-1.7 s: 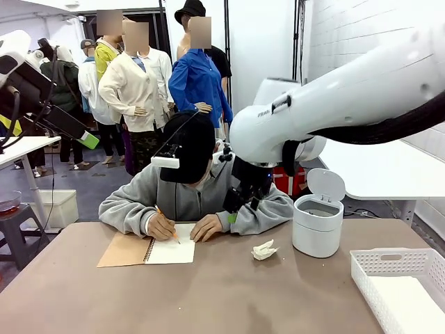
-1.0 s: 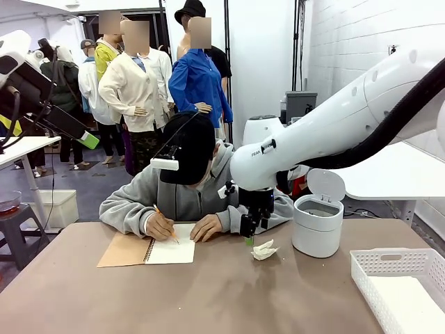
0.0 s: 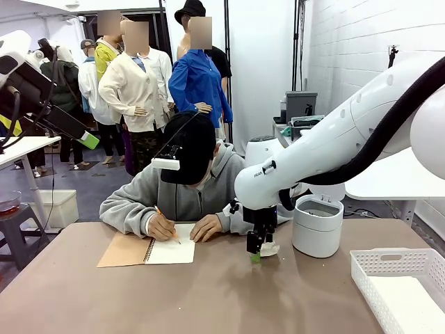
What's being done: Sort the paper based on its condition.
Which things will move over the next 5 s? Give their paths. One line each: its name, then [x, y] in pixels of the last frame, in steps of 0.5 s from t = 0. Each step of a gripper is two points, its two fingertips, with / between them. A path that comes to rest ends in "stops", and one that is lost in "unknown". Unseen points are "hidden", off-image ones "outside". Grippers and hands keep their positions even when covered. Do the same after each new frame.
crumpled white paper: [264, 250] [264, 249] [263, 246] [262, 242] [270, 226] [292, 208] [307, 201] [312, 198] [314, 195] hidden hidden
robot's right gripper: [268, 245]/[255, 261] [269, 247]/[256, 263] [268, 249]/[259, 260] [267, 252]/[264, 255] [276, 236]/[274, 238] [300, 216]/[298, 217] [314, 210]/[311, 211] [320, 204]/[318, 206] [320, 203]/[316, 206] [326, 197]/[312, 207] [326, 191]/[307, 205]

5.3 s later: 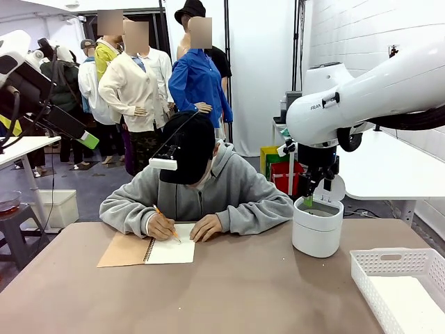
robot's right gripper: [327, 192]/[308, 206] [327, 192]/[308, 206] [309, 176]/[292, 188] [284, 151]/[270, 160] [260, 123]/[246, 131] [247, 122]/[235, 126] [246, 120]/[233, 125] [246, 119]/[233, 125] [246, 119]/[232, 125] [243, 125]/[229, 132] [246, 132]/[230, 139]

